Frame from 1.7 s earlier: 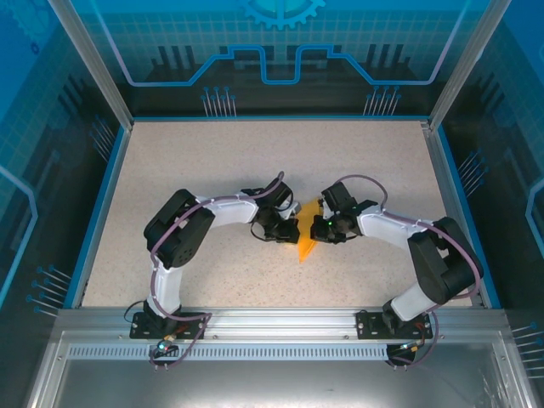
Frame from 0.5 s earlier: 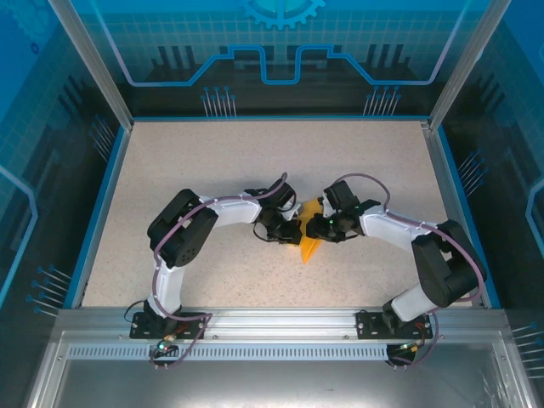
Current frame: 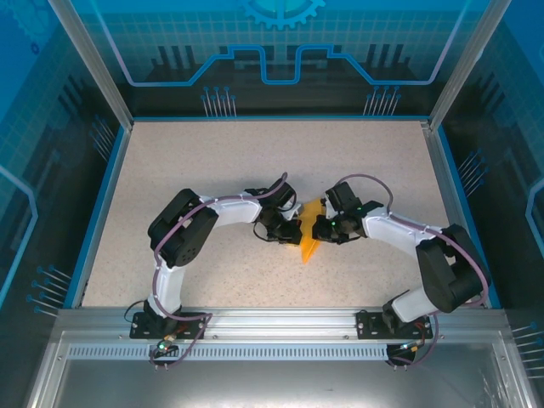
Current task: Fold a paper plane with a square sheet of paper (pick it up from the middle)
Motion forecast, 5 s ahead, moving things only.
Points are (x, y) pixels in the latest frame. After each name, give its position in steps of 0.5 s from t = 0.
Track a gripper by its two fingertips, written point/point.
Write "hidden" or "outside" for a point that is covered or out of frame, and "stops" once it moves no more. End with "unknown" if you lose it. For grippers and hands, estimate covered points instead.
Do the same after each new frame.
robot's right gripper: (315, 236)/(316, 236) (317, 240)/(317, 240) (317, 239)/(317, 239) (314, 238)/(314, 238) (309, 234)/(310, 234) (307, 233)/(308, 233) (306, 233)/(310, 235) (307, 227)/(313, 229) (307, 226)/(313, 228) (306, 228)/(308, 229) (305, 229)/(305, 229)

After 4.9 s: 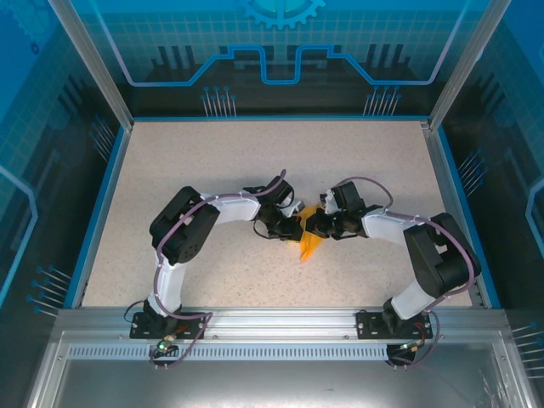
robot's left gripper: (300, 242)/(300, 242) (298, 241)/(298, 241) (295, 241)/(297, 241) (297, 248)/(304, 247) (299, 252)/(306, 253) (300, 253)/(306, 254) (301, 254)/(303, 255) (302, 256)/(303, 256) (302, 256)/(302, 256) stops
robot's right gripper: (305, 229)/(306, 229) (303, 230)/(303, 230) (303, 232)/(303, 232) (302, 232)/(302, 232) (302, 232)/(302, 232) (302, 233)/(302, 233) (302, 232)/(302, 232) (302, 232)/(302, 232) (302, 229)/(304, 230) (303, 222)/(306, 223) (305, 213)/(308, 214)

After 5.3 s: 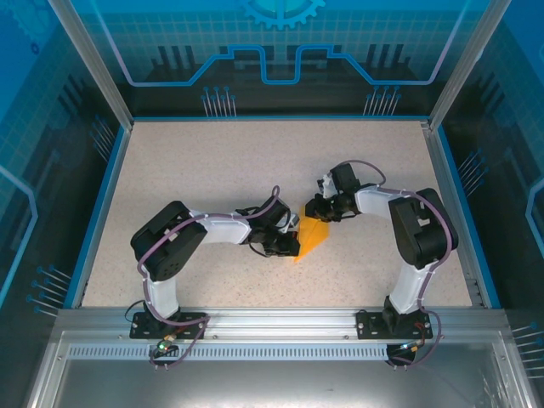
robot's right gripper: (305, 215)/(309, 216) (305, 215)/(310, 217) (310, 208)/(316, 209) (308, 219)/(311, 220) (305, 223)/(308, 224) (303, 222)/(306, 223) (303, 221)/(306, 221) (306, 229)/(310, 229) (305, 228)/(308, 228) stops

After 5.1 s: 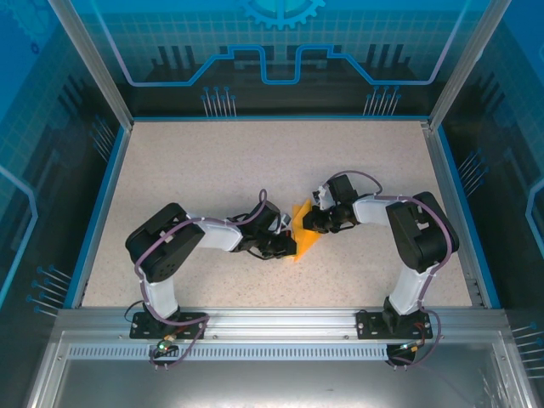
robot's left gripper: (295, 253)/(295, 253) (286, 252)/(292, 251) (292, 237)/(299, 237) (289, 241)/(296, 241) (289, 241)/(298, 241) (292, 240)/(299, 240) stops

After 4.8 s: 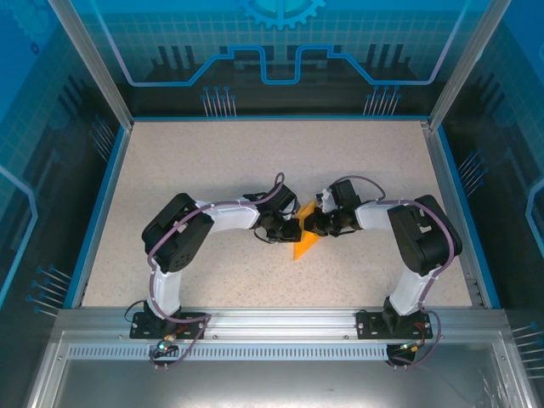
robot's left gripper: (295, 241)/(298, 241) (290, 239)/(297, 239) (300, 242)/(304, 242) (300, 248)/(304, 249) (299, 250)/(302, 251) (295, 255)/(298, 255) (294, 259)/(297, 260) (294, 260)/(296, 261) (301, 252)/(303, 253) (303, 248)/(305, 248) (299, 247)/(300, 247)

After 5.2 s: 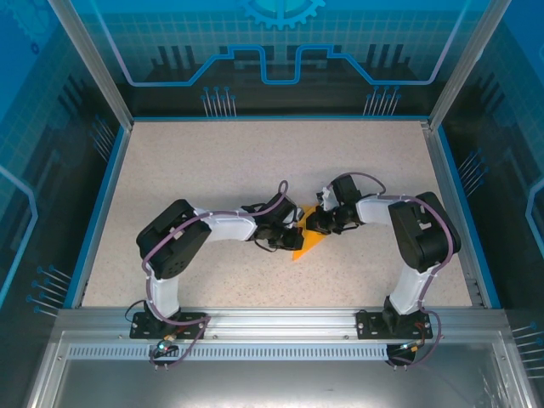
orange folded paper: (309, 229) (309, 228) (309, 227) (306, 228) (303, 231) (301, 232) (300, 231) (299, 231) (298, 231) (294, 222) (291, 204)
robot's left gripper: (299, 247)/(299, 247) (299, 246)/(299, 246) (298, 245)/(298, 245) (293, 247)/(293, 247) (290, 251)/(294, 251) (288, 243)/(296, 245) (284, 244)/(291, 246) (284, 246)/(291, 247) (276, 243)/(286, 245) (262, 241)/(275, 239) (263, 228)/(277, 220)
robot's right gripper: (306, 228)/(308, 229) (308, 219)/(310, 220) (312, 207)/(313, 208) (315, 201)/(316, 202) (325, 189)/(329, 191) (315, 221)/(322, 225) (299, 229)/(308, 233) (294, 229)/(298, 232) (289, 233)/(290, 234) (288, 223)/(288, 223) (283, 204)/(283, 204)

